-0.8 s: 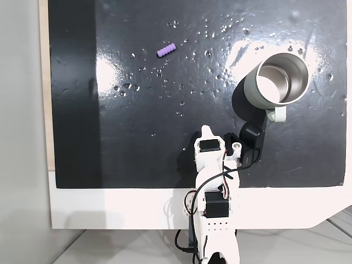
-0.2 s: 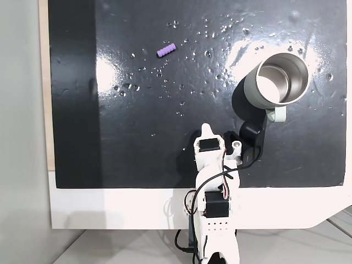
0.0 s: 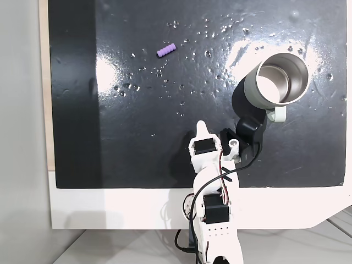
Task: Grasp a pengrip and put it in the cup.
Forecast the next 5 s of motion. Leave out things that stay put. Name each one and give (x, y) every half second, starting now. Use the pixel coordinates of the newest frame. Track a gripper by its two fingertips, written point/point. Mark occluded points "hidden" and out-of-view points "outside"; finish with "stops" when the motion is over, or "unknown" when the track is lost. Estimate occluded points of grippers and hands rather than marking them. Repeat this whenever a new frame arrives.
gripper: (206, 123)/(206, 123) (203, 98)/(203, 98) (197, 72)/(197, 70) (184, 56)/(183, 47) (184, 59)/(182, 44) (179, 50)/(175, 33) (173, 55)/(168, 39) (171, 54)/(171, 53) (176, 45)/(176, 44) (245, 48)/(245, 46) (288, 76)/(288, 74)

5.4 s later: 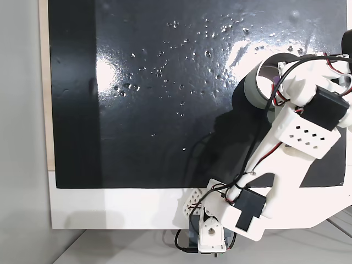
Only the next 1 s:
purple pen grip: (284, 78) (270, 84) (270, 84)
gripper: (292, 77)/(292, 76) (294, 82)/(291, 57) (295, 86)/(291, 60)

